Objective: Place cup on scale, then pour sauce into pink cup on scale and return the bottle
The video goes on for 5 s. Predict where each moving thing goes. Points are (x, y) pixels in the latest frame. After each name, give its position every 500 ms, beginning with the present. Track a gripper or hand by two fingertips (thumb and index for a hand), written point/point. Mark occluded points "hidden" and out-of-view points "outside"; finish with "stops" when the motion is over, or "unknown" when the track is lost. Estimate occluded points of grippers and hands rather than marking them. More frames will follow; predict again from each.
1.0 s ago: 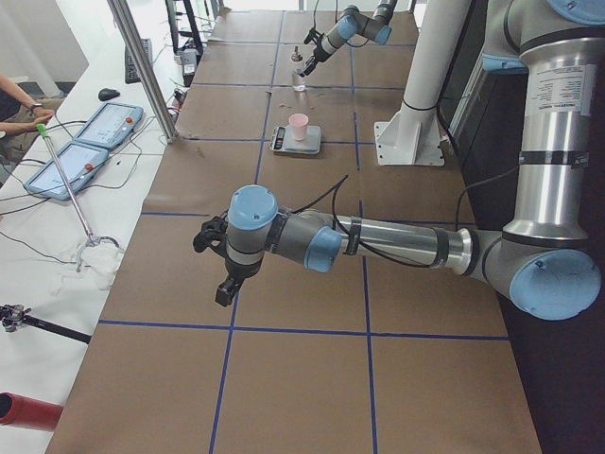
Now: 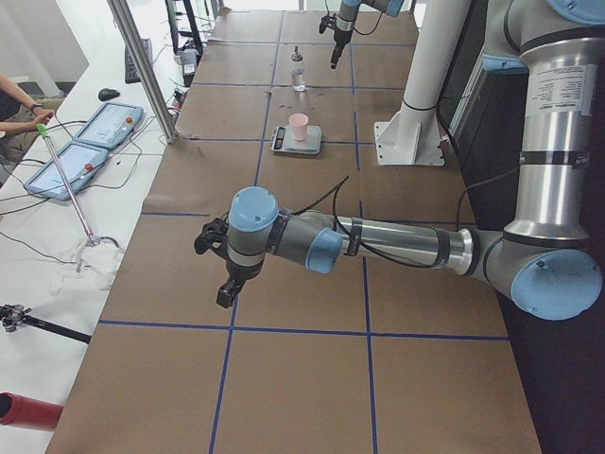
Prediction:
robot's left gripper: (229, 302)/(250, 275) (229, 303)/(250, 275) (229, 302)/(250, 275) (232, 302)/(252, 275) (236, 308)/(255, 279) (249, 322)/(267, 292) (254, 327)/(270, 297) (257, 330)/(272, 299) (256, 330)/(272, 299) (258, 328)/(267, 295) (260, 327)/(265, 294)
robot's right gripper: (333, 68)/(338, 56) (327, 43)/(332, 32) (309, 17)/(311, 5) outside outside (304, 1)/outside (306, 4)/outside (300, 7)/outside stops

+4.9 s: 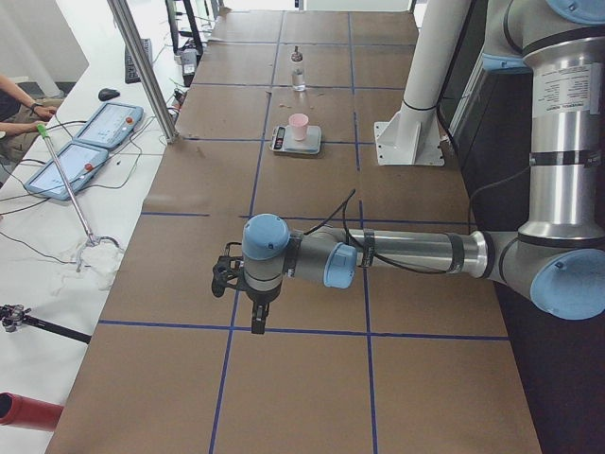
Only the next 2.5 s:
human hand on the left: (42, 121)/(46, 125) (24, 91)/(28, 84) outside outside outside outside

